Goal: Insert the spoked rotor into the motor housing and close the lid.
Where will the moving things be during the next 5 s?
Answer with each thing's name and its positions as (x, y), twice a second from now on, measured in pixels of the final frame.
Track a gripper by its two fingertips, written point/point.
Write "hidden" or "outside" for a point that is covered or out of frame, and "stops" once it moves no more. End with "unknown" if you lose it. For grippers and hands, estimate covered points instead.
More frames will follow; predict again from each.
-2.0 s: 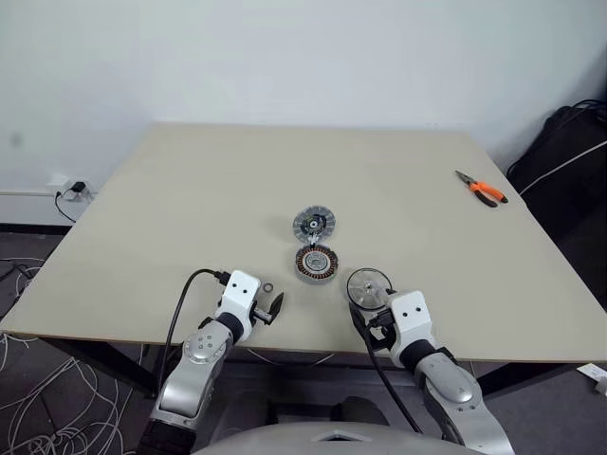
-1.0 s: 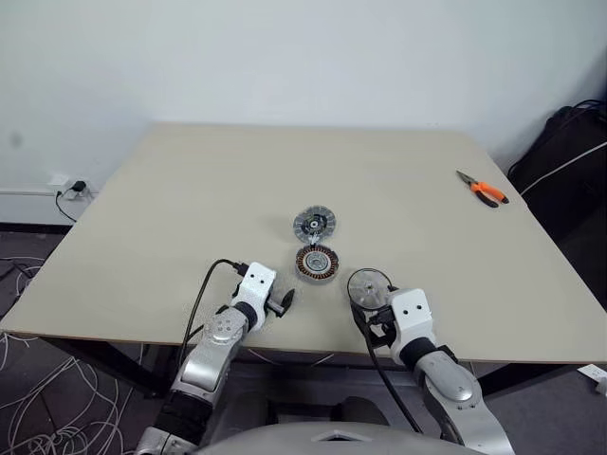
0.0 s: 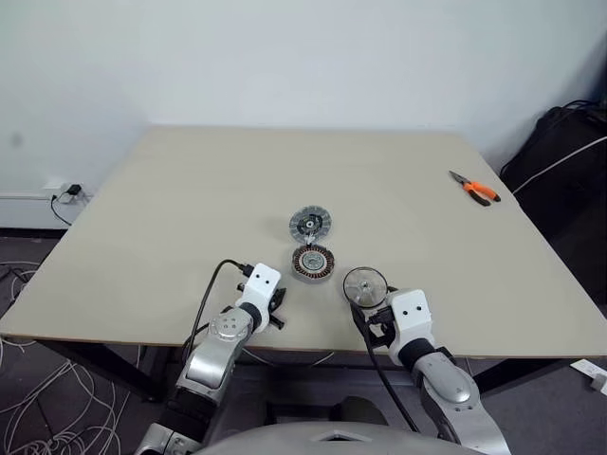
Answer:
left gripper: (271, 285)/(282, 289) (302, 262)/(310, 265) (316, 254)/(325, 257) (317, 252)/(328, 256) (287, 255)/(301, 258) (263, 272)/(275, 275) (270, 279)/(281, 282) (273, 281)/(284, 284) stops
right gripper: (350, 300)/(388, 287) (350, 299)/(388, 287) (351, 299)/(389, 286) (352, 299)/(390, 286) (350, 288)/(379, 279) (338, 270)/(351, 267) (319, 263)/(327, 260) (309, 261)/(315, 258) (307, 258)/(313, 255) (308, 252)/(314, 249) (306, 250)/(312, 247)

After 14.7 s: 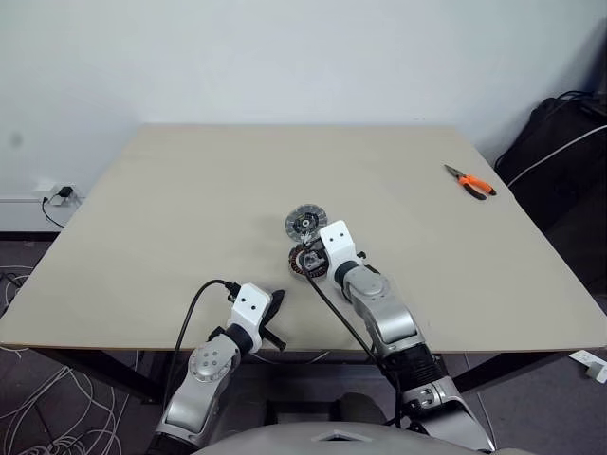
right gripper: (310, 247)/(316, 245) (308, 249)/(313, 247) (305, 251)/(311, 249) (302, 257)/(308, 254) (301, 255)/(307, 252) (300, 253)/(305, 250) (303, 254)/(309, 251) (306, 254)/(312, 251) (352, 264)/(363, 260) (383, 280)/(405, 278) (371, 285)/(387, 294)

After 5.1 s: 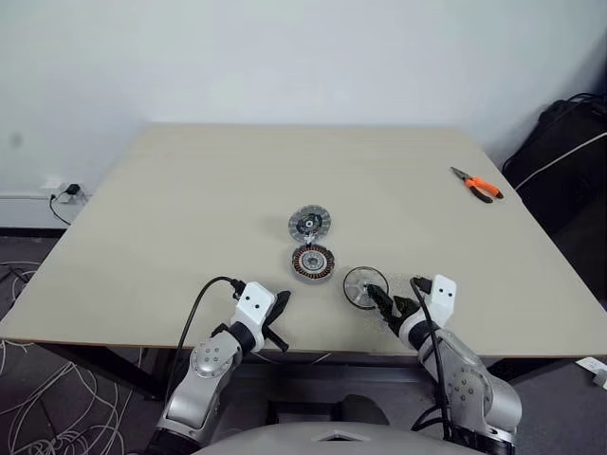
spoked rotor: (365, 287) (358, 283) (351, 261) (328, 250) (307, 250) (309, 253) (309, 256) stops
right gripper: (368, 285)/(381, 297) (365, 284)/(371, 293) (358, 263)/(363, 273) (335, 251)/(340, 262) (313, 249)/(317, 259) (315, 253)/(320, 263) (315, 256)/(320, 265) (314, 252)/(319, 265) (321, 247)/(326, 258) (310, 255)/(316, 254) (307, 256)/(313, 252)

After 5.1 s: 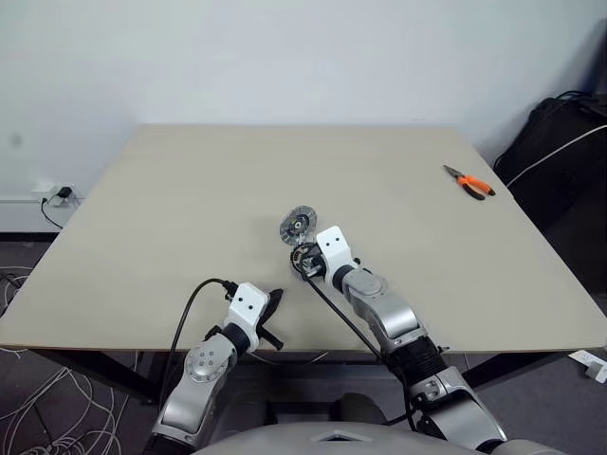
spoked rotor: (311, 259) (311, 259) (314, 259) (316, 259) (321, 260) (324, 279) (316, 286) (314, 285) (318, 285) (321, 281) (323, 276)
motor housing with copper coils: (311, 263) (311, 263) (314, 263) (316, 263) (321, 263) (324, 282) (316, 289) (314, 289) (318, 289) (321, 285) (323, 279)
round motor lid with circuit board: (299, 226) (299, 226) (302, 226) (304, 226) (319, 225) (335, 241) (328, 249) (328, 249) (334, 249) (342, 250) (351, 251)
right gripper: (307, 255)/(313, 251) (317, 256)/(322, 250) (315, 268)/(318, 257) (316, 270)/(320, 255) (319, 272)/(326, 254) (315, 275)/(326, 264) (306, 264)/(318, 254) (325, 293)/(332, 273) (335, 301)/(336, 280) (330, 295)/(332, 274) (321, 288)/(327, 267)

